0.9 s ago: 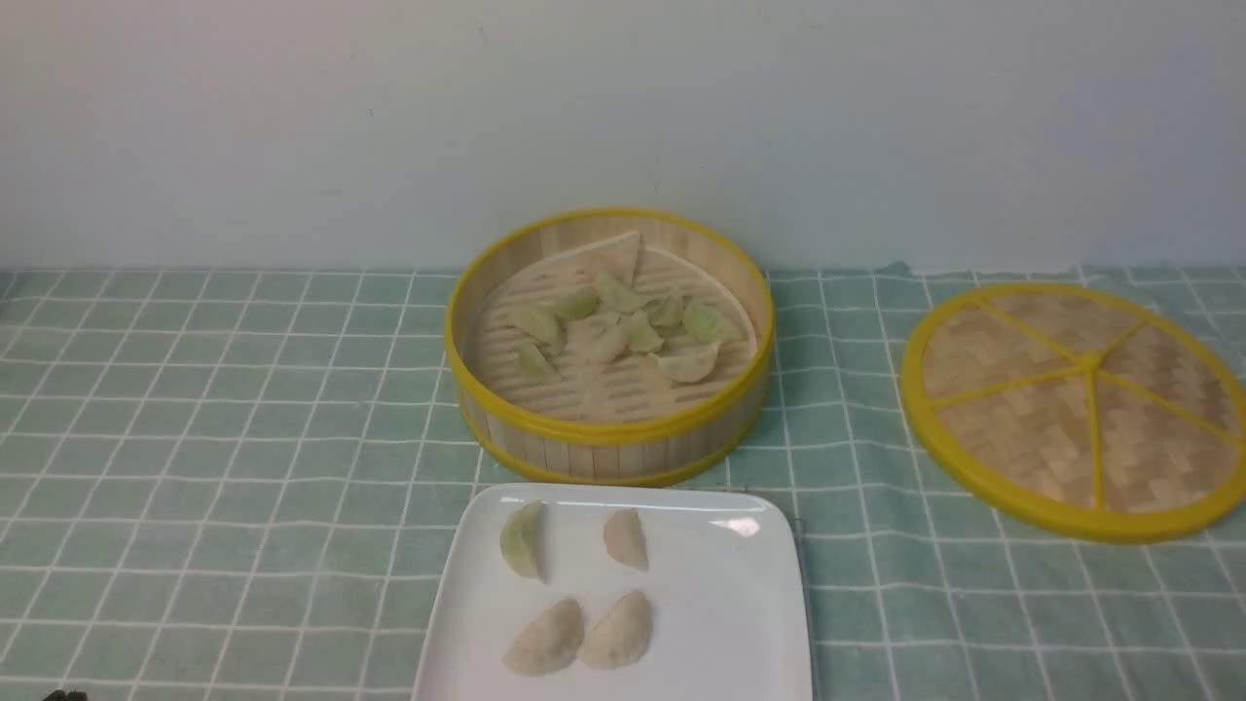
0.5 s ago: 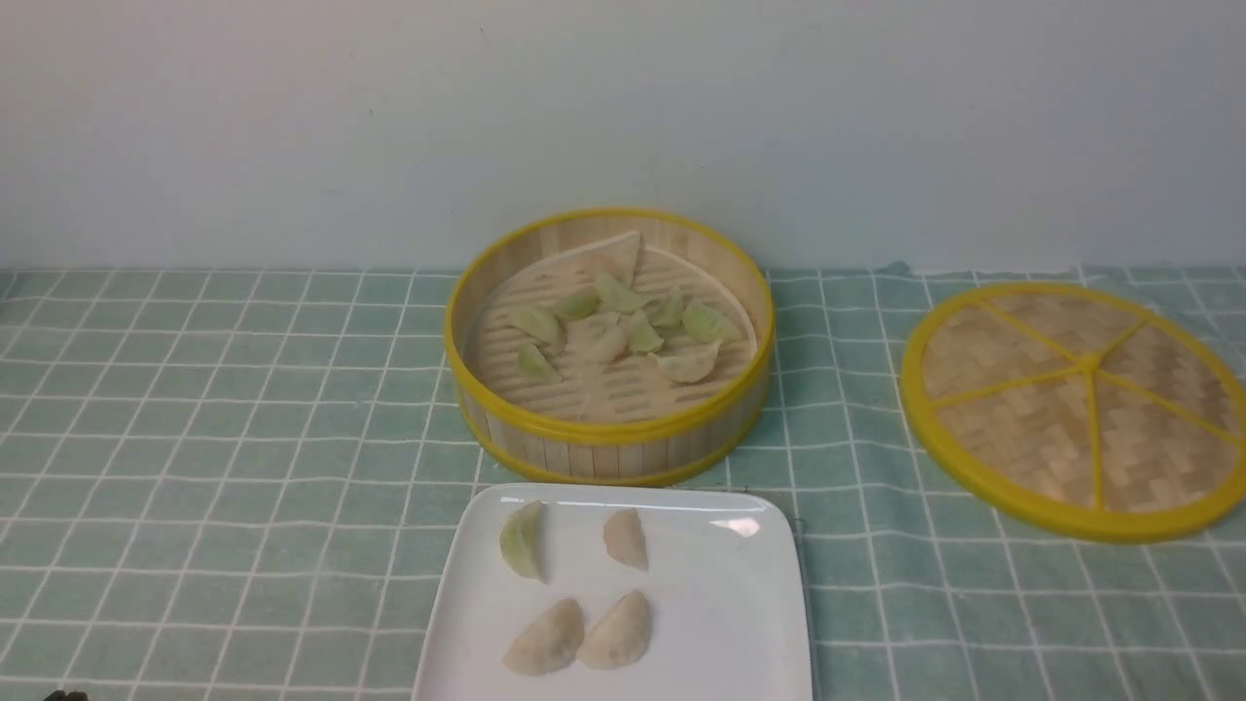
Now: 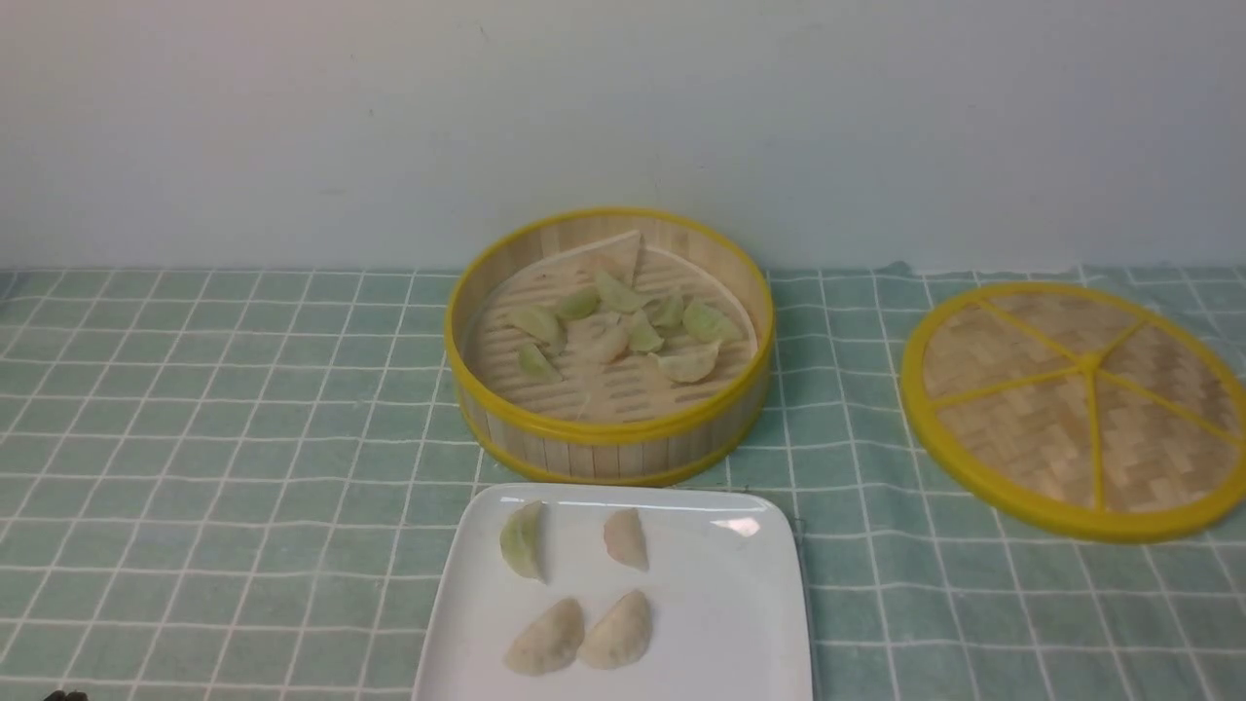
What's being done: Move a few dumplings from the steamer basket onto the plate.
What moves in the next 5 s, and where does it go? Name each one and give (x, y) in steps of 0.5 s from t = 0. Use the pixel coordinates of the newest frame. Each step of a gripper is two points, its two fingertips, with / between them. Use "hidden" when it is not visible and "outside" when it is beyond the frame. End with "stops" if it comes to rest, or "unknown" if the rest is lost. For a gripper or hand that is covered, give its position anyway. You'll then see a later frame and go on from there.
white dumpling: (689, 362) (689, 362) (689, 362) (689, 362) (689, 362) hidden hidden (646, 547) (607, 583) (580, 608) (580, 608)
robot's right gripper: outside outside (1220, 365)/(1220, 365) (857, 300)/(859, 298) (672, 325)/(710, 287) (657, 385)/(695, 339) (710, 311)/(729, 294) (651, 392)/(674, 379) (547, 568)/(600, 528) (638, 282)/(699, 242) (683, 333)/(725, 299)

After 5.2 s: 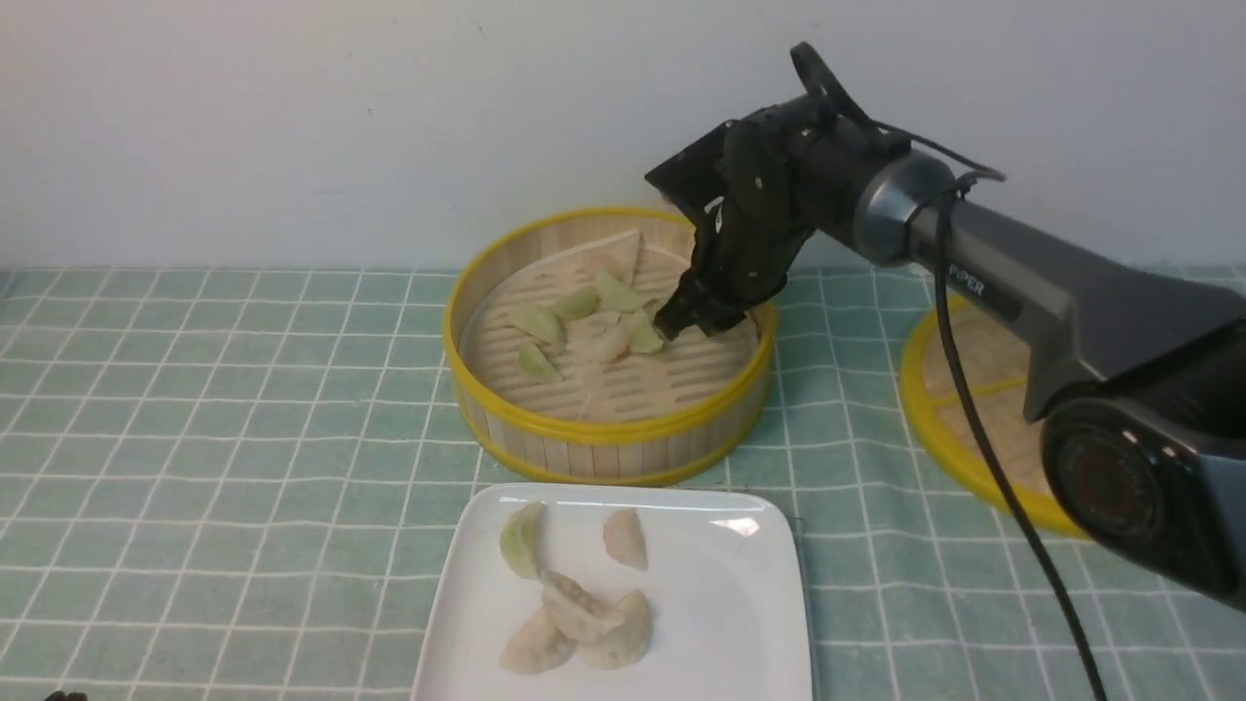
green dumpling: hidden (701, 208) (720, 472) (732, 631) stops
robot's right gripper: (708, 323)/(725, 310) (664, 211)/(689, 201) (677, 592)/(704, 571) (692, 486)/(728, 459) (1132, 124)/(1132, 124) outside outside outside outside stops

